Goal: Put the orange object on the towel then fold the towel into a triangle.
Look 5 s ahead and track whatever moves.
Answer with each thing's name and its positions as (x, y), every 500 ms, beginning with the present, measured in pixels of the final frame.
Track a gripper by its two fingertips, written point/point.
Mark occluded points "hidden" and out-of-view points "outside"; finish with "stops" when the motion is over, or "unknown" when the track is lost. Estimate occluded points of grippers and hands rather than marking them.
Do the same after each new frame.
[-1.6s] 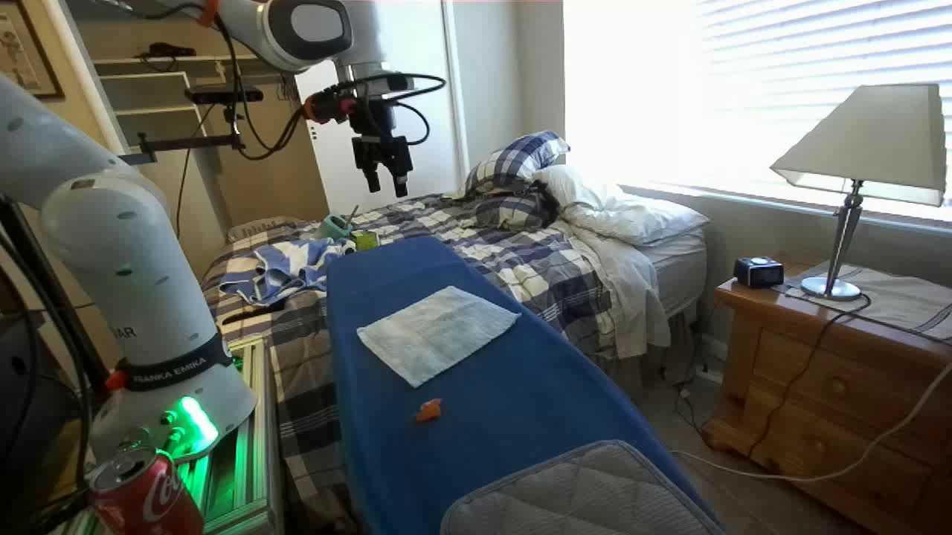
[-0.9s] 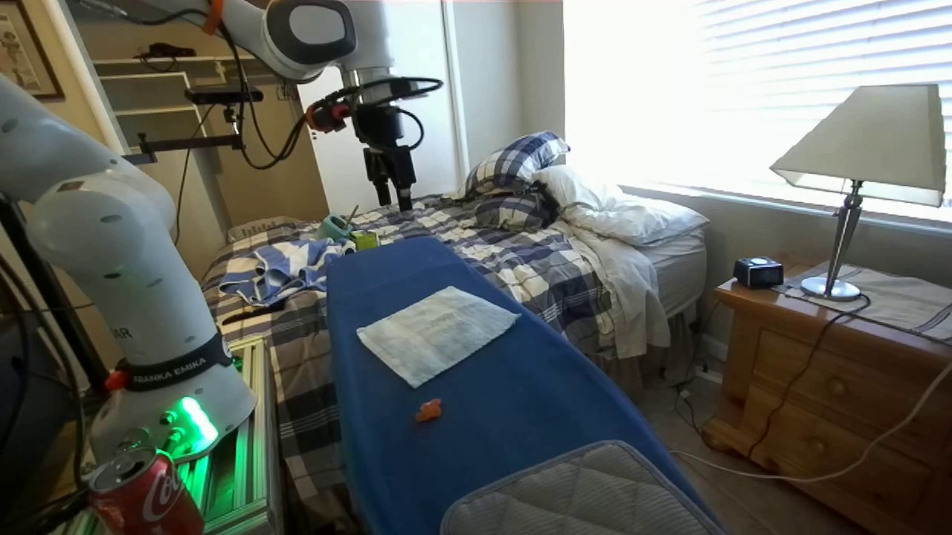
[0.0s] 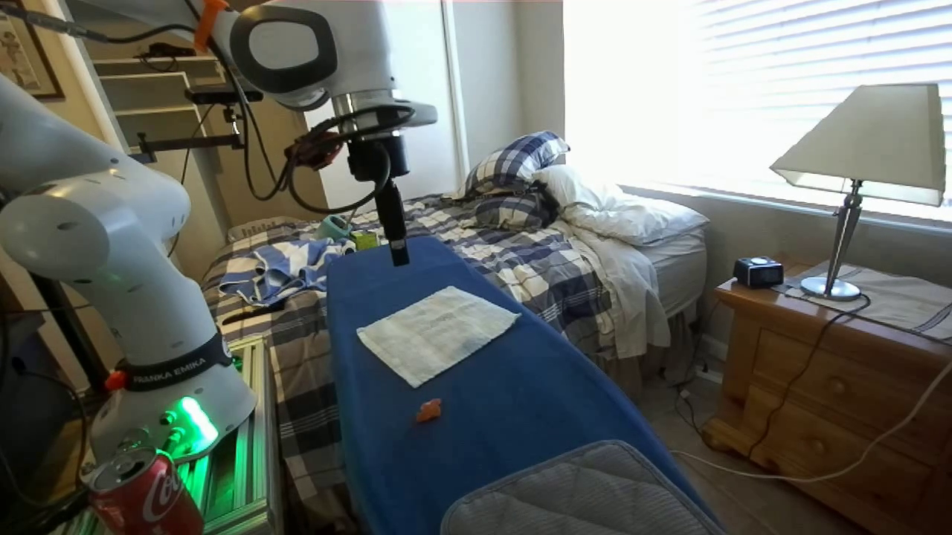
gripper: (402, 264)/(399, 250) (395, 330)/(406, 302) (406, 384)/(424, 346) (416, 415)/(432, 376) (422, 424)/(435, 390) (428, 420)/(437, 395) (429, 418)/(437, 396) (431, 415)/(436, 399) (433, 413)/(439, 396) (445, 402)/(449, 388) (442, 407)/(449, 378)

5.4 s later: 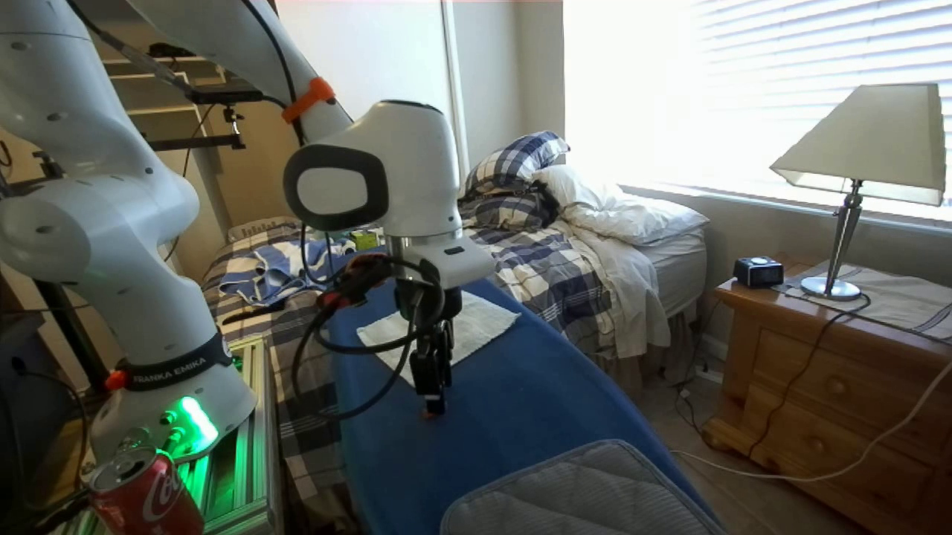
gripper: (437, 410)/(444, 386) (434, 412)/(440, 394) (435, 411)/(439, 397) (435, 410)/(438, 401) (439, 404)/(442, 393) (447, 381)/(448, 373) (446, 379)/(448, 364) (434, 386)/(440, 356) (431, 391)/(436, 366) (428, 396)/(433, 377) (429, 394)/(431, 384)

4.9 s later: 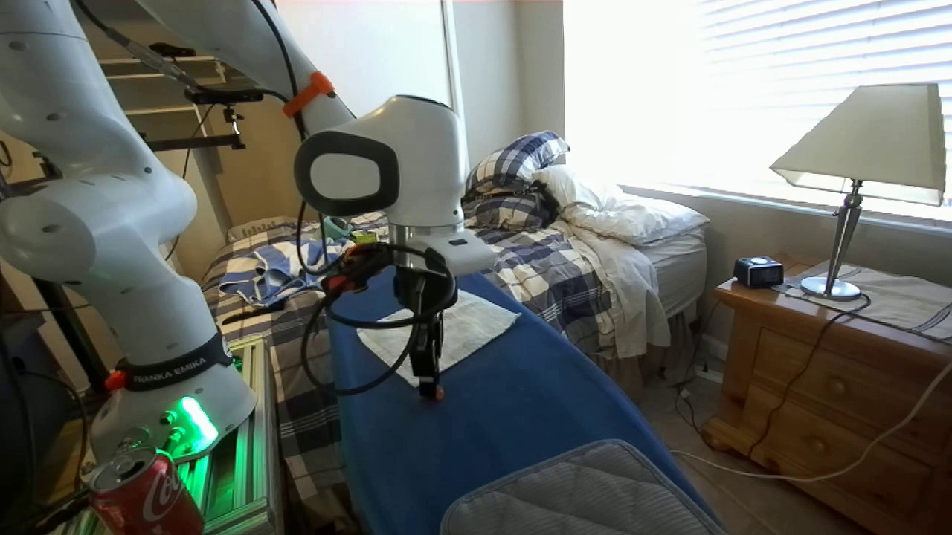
small orange object: (433, 391) (432, 392) (431, 394) (431, 394) (434, 389) (440, 376) (449, 353) (452, 326) (445, 315) stops
gripper: (429, 394)/(431, 383) (429, 394)/(431, 383) (429, 392)/(431, 385) (430, 391)/(431, 385) (432, 386)/(433, 381) (437, 375)/(438, 371) (447, 350)/(447, 345) (450, 323)/(448, 320) (443, 311)/(441, 309) (442, 312)/(432, 305) (447, 315)/(431, 299)

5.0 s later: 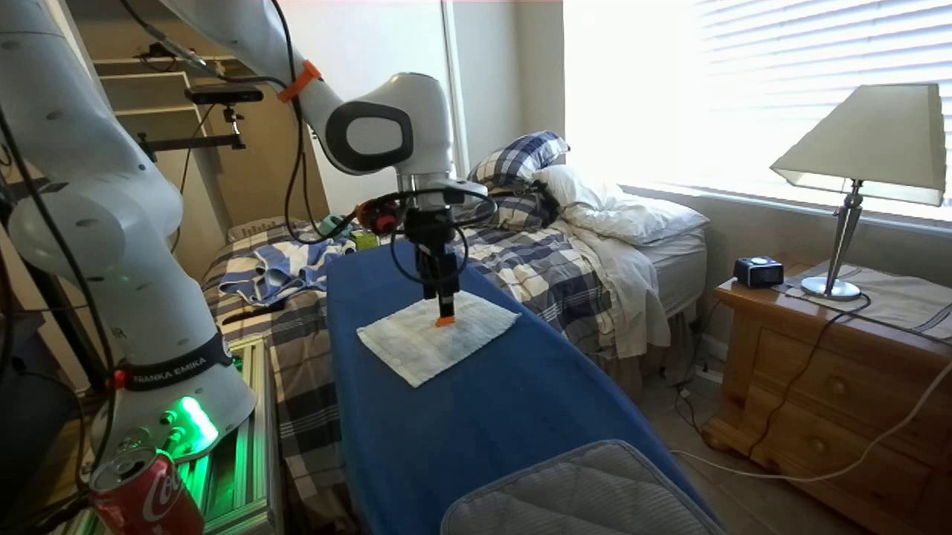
gripper: (447, 315)/(431, 299) (428, 334)/(424, 309) (422, 351)/(425, 318) (411, 367)/(418, 331) (402, 385)/(413, 347) (408, 392)/(417, 357) (414, 394)/(419, 370) (418, 384)/(418, 382) (427, 364)/(428, 362) (437, 324)/(436, 323) (446, 302)/(445, 301)

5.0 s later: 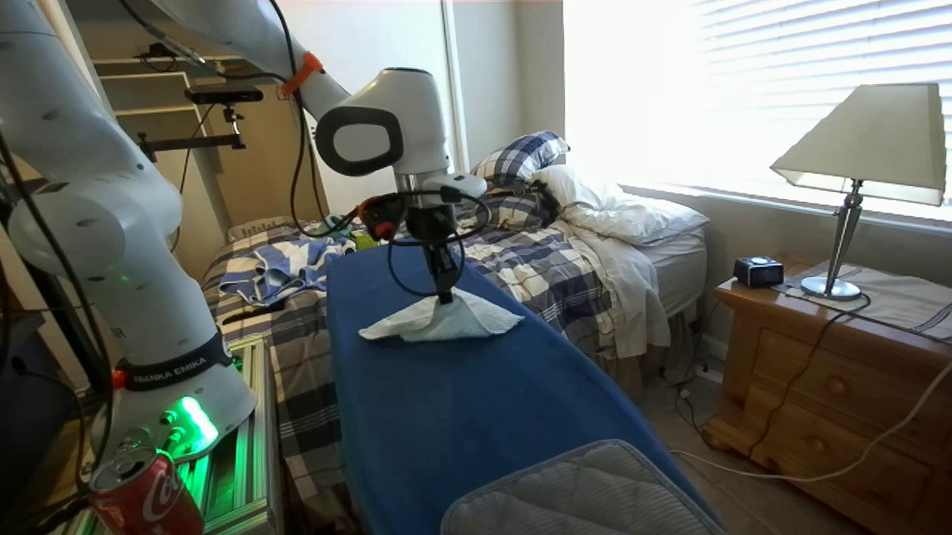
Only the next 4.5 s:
gripper: (446, 302)/(445, 301) (449, 286)/(448, 285) (445, 285)/(444, 284) (447, 283)/(446, 282) (445, 282)/(444, 281) (446, 281)/(445, 280) (448, 283)/(445, 280) (462, 269)/(448, 257) (448, 246)/(428, 232) (436, 233)/(421, 223)

